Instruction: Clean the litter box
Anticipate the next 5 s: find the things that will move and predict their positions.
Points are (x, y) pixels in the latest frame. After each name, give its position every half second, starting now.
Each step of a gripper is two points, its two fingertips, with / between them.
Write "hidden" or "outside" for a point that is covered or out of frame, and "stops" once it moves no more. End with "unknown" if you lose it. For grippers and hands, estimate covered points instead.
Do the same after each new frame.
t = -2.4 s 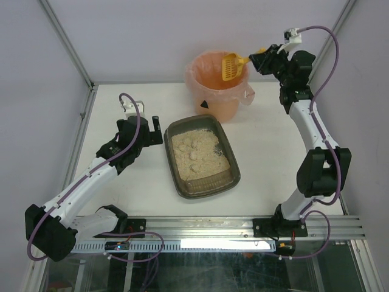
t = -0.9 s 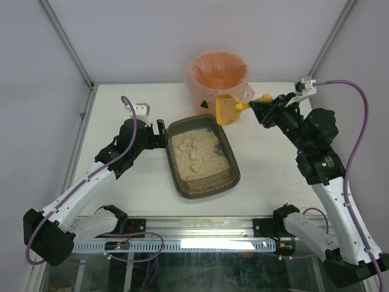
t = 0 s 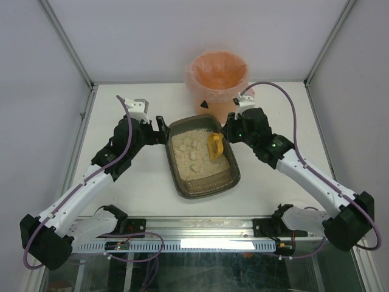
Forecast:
beige litter clump: (194, 144) (194, 144) (194, 144) (194, 144) (194, 144) (196, 144) (198, 142) (200, 137) (201, 136) stops
robot's right gripper: (223, 129)/(226, 128) (213, 125)/(216, 124) (213, 122)/(217, 121) (219, 124)/(222, 125) (218, 131)/(220, 132) (223, 139)/(225, 140) (231, 141)/(232, 142) (234, 136)/(235, 137) stops

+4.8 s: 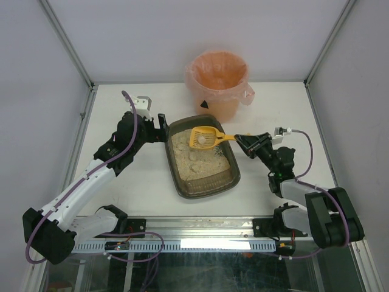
yellow slotted litter scoop: (214, 137) (215, 136) (218, 134) (216, 135) (215, 134) (216, 133) (216, 133) (216, 133) (216, 133) (218, 132) (218, 127)
beige litter clump: (202, 140) (204, 135) (205, 134) (204, 135) (203, 134) (203, 133) (204, 131) (206, 132) (208, 133) (209, 132) (207, 126)
robot's right gripper: (236, 134)/(236, 136) (238, 133)/(238, 135) (240, 133)/(239, 134) (239, 131)/(239, 133) (238, 130)/(238, 131) (237, 130)/(237, 132) (238, 130)/(238, 132) stops

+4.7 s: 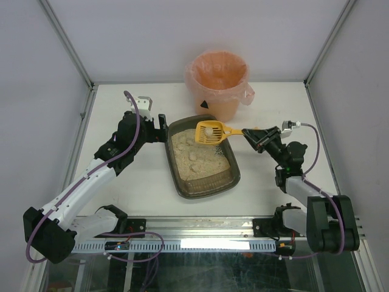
yellow slotted litter scoop: (219, 132) (218, 122) (226, 83) (237, 62) (236, 61) (235, 60) (228, 63) (222, 105) (220, 144) (219, 147) (219, 147)
beige litter clump: (208, 131) (206, 121) (214, 81) (226, 61) hidden hidden hidden hidden hidden hidden hidden
robot's left gripper: (146, 125)/(168, 127) (146, 125)/(168, 128) (146, 125)/(168, 128) (146, 125)/(168, 128) (145, 125)/(167, 128) (145, 125)/(167, 127) (144, 124)/(167, 127) (139, 123)/(162, 122) (153, 135)/(173, 134) (162, 142)/(177, 141) (169, 149)/(182, 149)
robot's right gripper: (242, 129)/(242, 131) (242, 120)/(242, 121) (253, 84)/(253, 86) (262, 60)/(263, 61) (259, 55)/(262, 55) (242, 55)/(245, 54) (260, 40)/(263, 40) (236, 104)/(239, 104) (223, 133)/(226, 133) (219, 135)/(222, 135) (225, 133)/(227, 134)

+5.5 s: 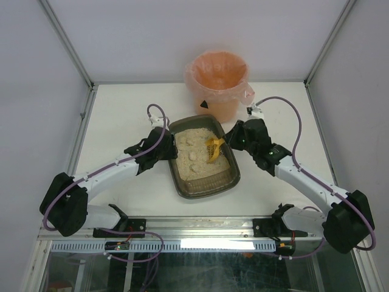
yellow slotted litter scoop: (218, 146) (212, 148) (206, 150) (207, 152) (209, 153) (210, 154) (211, 150) (212, 145) (213, 142) (213, 139) (215, 137)
beige litter clump: (193, 156) (190, 155) (187, 153) (188, 155) (189, 155) (189, 155) (183, 151) stops
robot's left gripper: (169, 151)/(177, 151) (170, 151)/(176, 151) (171, 151)/(176, 151) (171, 151)/(176, 151) (170, 151)/(176, 151) (170, 151)/(176, 151) (170, 151)/(176, 151) (169, 145)/(178, 145) (165, 141)/(176, 141) stops
robot's right gripper: (224, 137)/(226, 138) (222, 142)/(224, 143) (213, 145)/(215, 146) (212, 148)/(213, 150) (222, 149)/(224, 151) (226, 151)/(227, 153) (229, 148)/(229, 149) (233, 142)/(233, 144) (237, 136)/(237, 138) stops

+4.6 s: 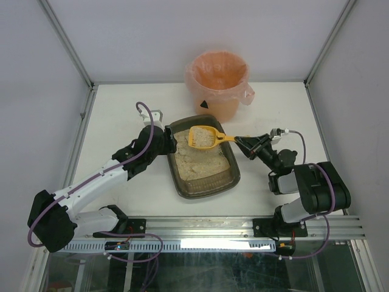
yellow slotted litter scoop: (213, 138) (215, 136) (213, 134) (223, 123) (219, 144) (219, 146) (217, 145) (206, 141) (195, 137) (193, 140) (194, 143)
beige litter clump: (188, 139) (188, 139) (188, 139) (188, 139) (188, 139) (188, 139) (188, 139) (186, 137) (179, 132) stops
robot's left gripper: (164, 142)/(176, 141) (164, 142)/(176, 141) (164, 143)/(176, 143) (165, 145)/(177, 144) (167, 146)/(179, 145) (167, 147)/(179, 146) (168, 148)/(179, 147) (169, 149)/(175, 149) (169, 147)/(174, 147) stops
robot's right gripper: (236, 136)/(236, 138) (238, 136)/(237, 137) (236, 133)/(236, 134) (241, 118)/(243, 119) (225, 134)/(228, 134) (219, 135)/(222, 135) (221, 133)/(224, 134) (212, 132)/(214, 133) (202, 132)/(204, 133) (202, 140)/(204, 141) (204, 144)/(206, 145)

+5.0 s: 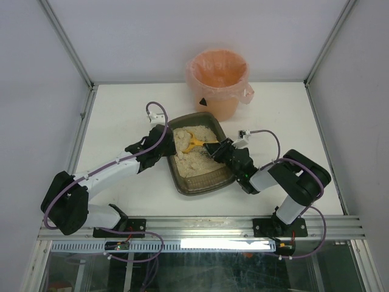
yellow slotted litter scoop: (194, 143) (197, 143) (199, 143) (201, 142) (202, 143) (202, 141) (202, 139) (206, 137) (212, 140) (216, 136) (217, 135)
beige litter clump: (181, 134) (183, 134) (185, 134) (187, 134) (188, 134) (187, 133) (189, 130) (192, 127) (199, 128) (203, 123) (204, 122)
robot's right gripper: (205, 143)/(206, 144) (206, 141)/(207, 142) (210, 141)/(211, 142) (215, 142)/(216, 144) (217, 143)/(218, 145) (216, 142)/(217, 143) (218, 139)/(219, 140) (223, 140)/(224, 141) (232, 144)/(232, 145) (237, 141)/(237, 142) (239, 141)/(239, 142)

